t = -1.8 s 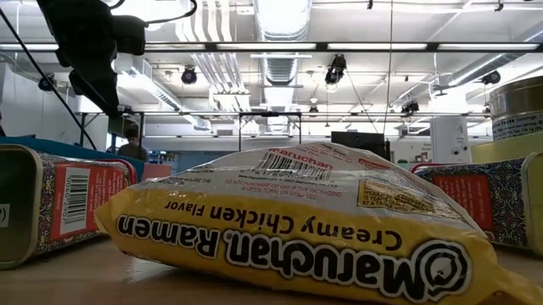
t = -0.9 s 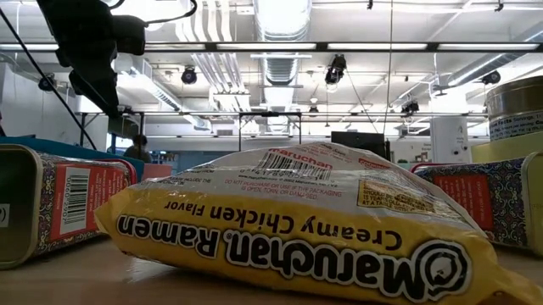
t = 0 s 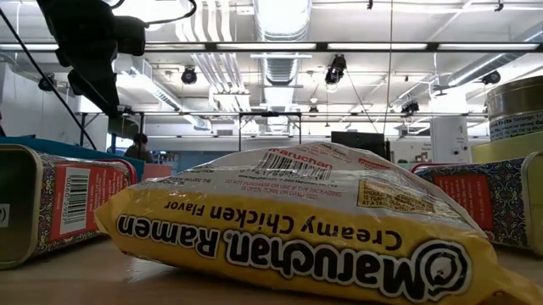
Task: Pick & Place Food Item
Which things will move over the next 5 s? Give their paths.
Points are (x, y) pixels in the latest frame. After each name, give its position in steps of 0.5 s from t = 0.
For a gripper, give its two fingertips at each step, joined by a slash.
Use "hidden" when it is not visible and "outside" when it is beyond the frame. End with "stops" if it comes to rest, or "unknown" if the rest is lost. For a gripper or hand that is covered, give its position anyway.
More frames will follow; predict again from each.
robot's right gripper: outside outside outside outside outside (481, 96)/(514, 106) (458, 146)/(488, 156) (447, 177)/(478, 191) (442, 182)/(474, 196) (445, 196)/(469, 205) (439, 186)/(439, 186)

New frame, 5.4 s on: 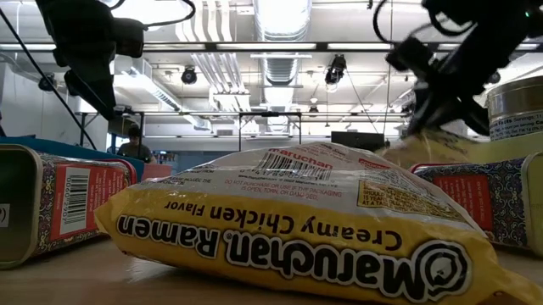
yellow ramen packet: (433, 163) (407, 130) (397, 113) (401, 128) (402, 154) (408, 171) (409, 175) (409, 175) (411, 178) stops
robot's left gripper: (112, 119)/(113, 108) (112, 119)/(113, 108) (121, 113)/(125, 96) (173, 79)/(180, 53) stops
robot's right gripper: (406, 143)/(406, 143) (383, 94)/(383, 94) (384, 83)/(384, 83) (387, 104)/(387, 104) (380, 137)/(380, 137) (384, 158)/(384, 158) (387, 161)/(387, 161) (386, 161)/(386, 161) (379, 157)/(393, 164) (375, 133)/(391, 144) (364, 105)/(377, 118)

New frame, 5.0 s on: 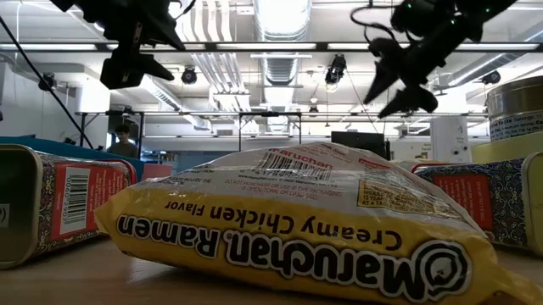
robot's left gripper: (172, 79)/(183, 51) (139, 103)/(151, 80) (159, 110)/(150, 95) (187, 146)/(161, 149) (199, 165)/(164, 170) (198, 176)/(174, 182) (191, 194)/(169, 201) (192, 199)/(169, 207) (182, 204)/(175, 206) (181, 199)/(181, 199) (207, 160)/(206, 161)
robot's right gripper: (364, 105)/(377, 118) (334, 93)/(343, 102) (333, 85)/(342, 94) (364, 84)/(375, 97) (370, 90)/(381, 104) (370, 91)/(380, 105) (369, 87)/(379, 103) (362, 80)/(372, 96) stops

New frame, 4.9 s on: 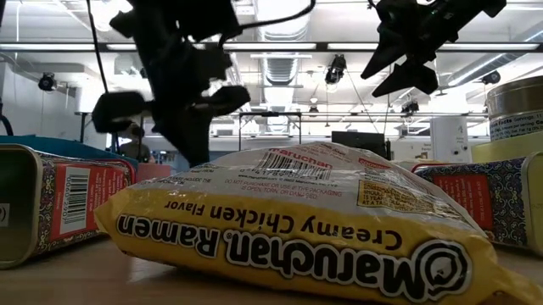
green and yellow brush: hidden (168, 108) (111, 100) (69, 124) hidden hidden hidden hidden hidden hidden hidden
robot's left gripper: (205, 170)/(205, 170) (159, 101)/(159, 101) (69, 88)/(69, 88) (34, 124)/(33, 124) (53, 146)/(53, 146) (77, 177)/(77, 177) (64, 194)/(63, 194) (86, 195)/(68, 198) (80, 194)/(61, 197) (86, 186)/(67, 189) (85, 173)/(66, 174)

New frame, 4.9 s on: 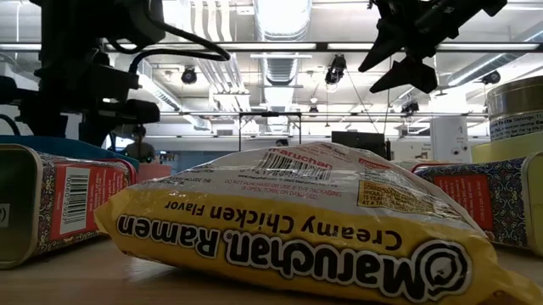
robot's left gripper: (85, 180)/(64, 181) (83, 134)/(68, 134) (130, 89)/(116, 82) (55, 67)/(10, 5) outside outside outside outside outside outside outside

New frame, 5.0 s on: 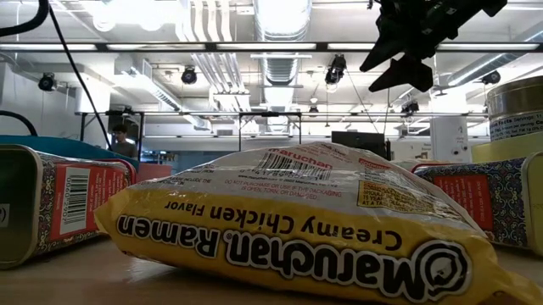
light blue ramen packet: hidden hidden hidden hidden (55, 52) (86, 63) (165, 66) (173, 42) (187, 26) (202, 15) (212, 8)
robot's left gripper: outside outside outside outside outside (79, 25)/(79, 25) (160, 36)/(160, 36) (171, 9)/(171, 9) outside outside outside
robot's right gripper: (361, 72)/(369, 91) (361, 72)/(369, 91) (363, 66)/(369, 87) (363, 51)/(376, 80) (309, 58)/(323, 96) (253, 37)/(267, 97) (217, 2)/(227, 64) (224, 12)/(235, 70) (222, 4)/(229, 61) outside/(226, 49) outside/(224, 32)

